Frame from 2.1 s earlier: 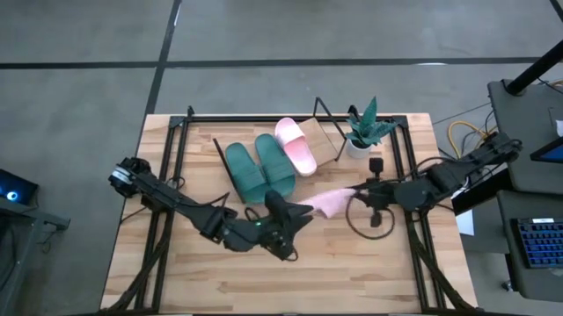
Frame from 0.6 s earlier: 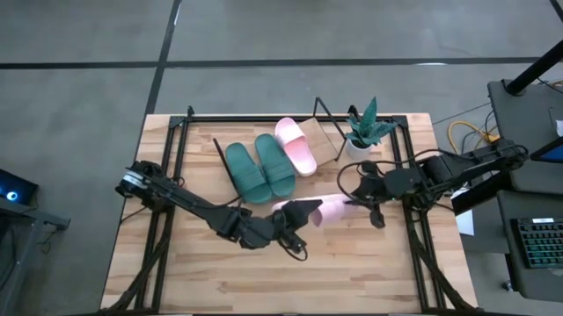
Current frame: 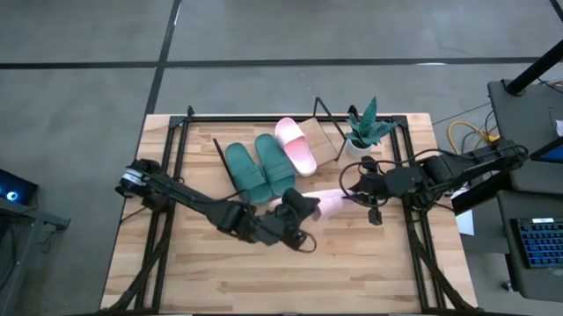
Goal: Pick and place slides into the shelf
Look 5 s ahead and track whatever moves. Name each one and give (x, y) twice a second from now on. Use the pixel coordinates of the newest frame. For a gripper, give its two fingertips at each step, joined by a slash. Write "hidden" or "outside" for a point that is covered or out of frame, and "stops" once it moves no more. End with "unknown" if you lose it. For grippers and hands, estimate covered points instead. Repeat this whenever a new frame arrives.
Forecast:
pink slide: (314, 205) (308, 205) (308, 200) (306, 192) (302, 195) (299, 198) (296, 201) (298, 204) (312, 214) (332, 226) (332, 226)
robot's left gripper: (318, 199)/(315, 207) (325, 199)/(322, 206) (322, 189)/(322, 190) (310, 173)/(310, 173) (297, 173)/(297, 173) (296, 176)/(296, 176) (301, 182)/(301, 182) (302, 185)/(302, 185) (303, 193)/(303, 202) (316, 208)/(313, 218) (321, 207)/(319, 217)
robot's right gripper: (343, 197)/(343, 195) (340, 201)/(340, 199) (341, 192)/(341, 187) (352, 190)/(351, 185) (345, 218)/(343, 211) (331, 203)/(329, 195) (329, 206)/(327, 199) (327, 204)/(327, 202) (344, 210)/(344, 209) (367, 218)/(366, 217) (364, 220)/(363, 219)

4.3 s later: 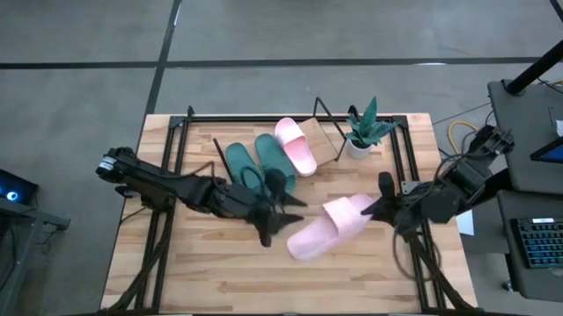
pink slide: (332, 226) (332, 226) (332, 226) (333, 226) (330, 226) (319, 201) (317, 189) (321, 186) (326, 186) (326, 185) (330, 199)
robot's left gripper: (306, 203)/(303, 214) (319, 206)/(318, 216) (328, 212)/(325, 221) (331, 215)/(328, 225) (332, 203)/(331, 207) (322, 184)/(322, 184) (314, 168)/(314, 168) (317, 167)/(317, 167) (320, 168)/(320, 168) (322, 167)/(322, 167) (326, 176)/(326, 181)
robot's right gripper: (362, 215)/(361, 214) (367, 218)/(366, 217) (359, 218)/(358, 217) (359, 218)/(358, 217) (359, 219)/(358, 218) (355, 205)/(353, 200) (340, 210)/(337, 204) (331, 210)/(328, 206) (328, 208)/(326, 204) (326, 201)/(325, 197) (331, 206)/(331, 205)

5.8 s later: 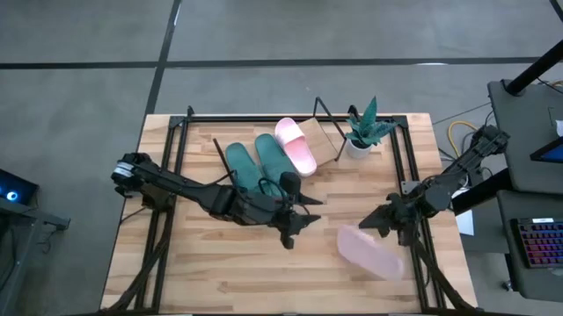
pink slide: (369, 252) (374, 282) (376, 300) (376, 300) (376, 300) (376, 300) (376, 300) (375, 300) (371, 296) (349, 262) (326, 210)
robot's left gripper: (321, 202)/(320, 214) (320, 200)/(319, 212) (318, 201)/(317, 213) (310, 203)/(309, 214) (309, 204)/(308, 215) (309, 205)/(307, 216) (309, 205)/(308, 216) (309, 205)/(308, 216) (306, 207)/(305, 217) (299, 205)/(298, 217) (275, 203)/(276, 215)
robot's right gripper: (359, 227)/(359, 227) (355, 220)/(355, 220) (355, 220)/(355, 219) (357, 232)/(357, 231) (383, 278)/(374, 270) (383, 286)/(372, 278) (377, 295)/(367, 287) (369, 291)/(363, 287) (364, 287)/(363, 287) (345, 257)/(345, 256) (330, 202)/(330, 202)

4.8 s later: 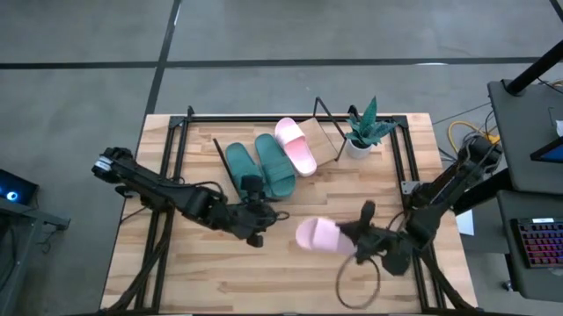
pink slide: (333, 238) (315, 169) (312, 145) (319, 134) (320, 134) (317, 138) (319, 141) (317, 143) (317, 143) (319, 143) (322, 143)
robot's left gripper: (280, 201)/(280, 212) (273, 203)/(273, 214) (269, 208)/(269, 219) (260, 208)/(260, 218) (259, 207)/(260, 218) (259, 207)/(260, 218) (259, 207)/(260, 218) (259, 207)/(260, 218) (259, 207)/(260, 218) (259, 207)/(261, 218) (271, 211)/(273, 223)
robot's right gripper: (336, 229)/(336, 229) (325, 162)/(325, 162) (320, 131)/(320, 131) (325, 121)/(326, 121) (328, 119)/(328, 118) (323, 125)/(323, 124) (327, 128)/(327, 128) (322, 129)/(322, 129) (321, 132)/(321, 130) (320, 135)/(324, 127) (320, 144)/(322, 136)

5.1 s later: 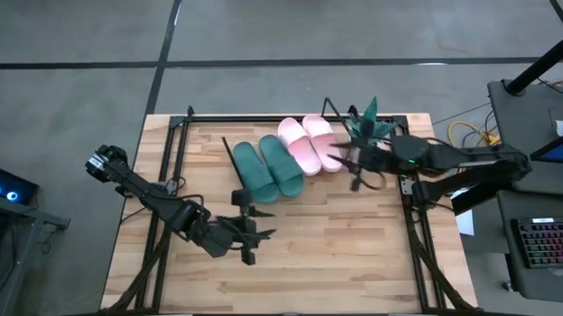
robot's left gripper: (274, 215)/(276, 227) (275, 204)/(274, 217) (235, 179)/(235, 180) (222, 182)/(222, 182) (221, 189)/(221, 189) stops
robot's right gripper: (325, 152)/(327, 144) (332, 189)/(332, 182) (328, 200)/(328, 194) (328, 201)/(328, 196) (335, 204)/(335, 199) (340, 210)/(340, 210) (347, 174)/(347, 174) (357, 175)/(357, 175) stops

